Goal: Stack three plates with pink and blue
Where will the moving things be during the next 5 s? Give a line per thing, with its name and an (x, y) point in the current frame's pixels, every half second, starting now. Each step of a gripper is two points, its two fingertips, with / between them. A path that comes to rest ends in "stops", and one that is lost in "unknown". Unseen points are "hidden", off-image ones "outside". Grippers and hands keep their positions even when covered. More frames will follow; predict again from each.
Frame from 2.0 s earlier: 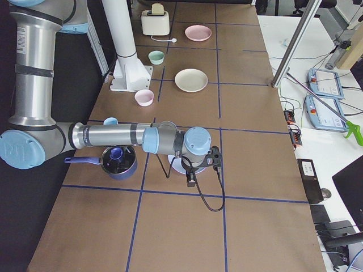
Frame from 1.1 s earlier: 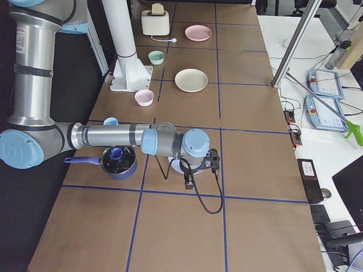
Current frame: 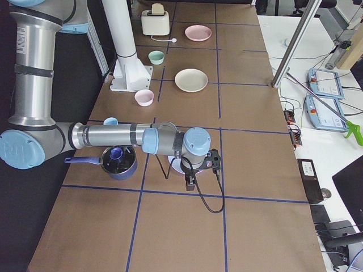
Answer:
pink plate: (198, 33) (198, 33) (198, 33) (198, 33) (198, 33) (199, 35) (198, 48) (195, 68) (193, 73) (192, 79) (191, 80)
robot's left gripper: outside (194, 6)/(194, 10) (197, 18)/(198, 22) (198, 24)/(199, 28) (198, 28)/(198, 30) (201, 30)/(201, 30) (203, 44)/(203, 44) (195, 62)/(195, 62) (190, 68)/(190, 68) (196, 63)/(195, 64) (200, 55)/(199, 57)
robot's right gripper: (186, 166)/(188, 185) (187, 165)/(189, 185) (187, 165)/(189, 185) (188, 165)/(190, 185) (188, 164)/(190, 184) (188, 163)/(190, 183) (190, 162)/(193, 181) (190, 161)/(193, 180) (189, 161)/(193, 180) (189, 157)/(192, 176) (190, 156)/(193, 173)

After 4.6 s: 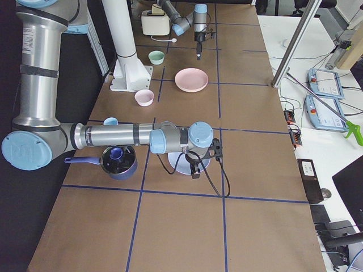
blue plate: (189, 156) (189, 156) (190, 150) (195, 133) (199, 116) (199, 98) (195, 80) (193, 73) (192, 76) stops
robot's left gripper: (198, 60)/(198, 61) (200, 55)/(199, 56) (200, 55)/(199, 56) (200, 54)/(199, 56) (199, 53)/(198, 54) (199, 52)/(198, 53) (199, 52)/(199, 53) (200, 52)/(199, 53) (199, 52)/(199, 53) (204, 46)/(204, 48) (211, 32)/(209, 36)
robot's right gripper: (189, 155)/(193, 173) (191, 158)/(192, 175) (189, 167)/(189, 182) (189, 171)/(189, 178) (196, 147)/(196, 148) (199, 105)/(198, 106) (192, 87)/(192, 88) (189, 87)/(189, 88) (187, 81)/(186, 89) (199, 90)/(196, 104) (206, 135)/(208, 150)

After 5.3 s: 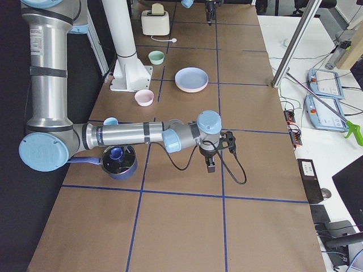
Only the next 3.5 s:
robot's left gripper: (213, 16)/(209, 21) (205, 0)/(202, 5) outside/(198, 2) stops
robot's right gripper: (206, 159)/(209, 177) (202, 171)/(206, 190) stops

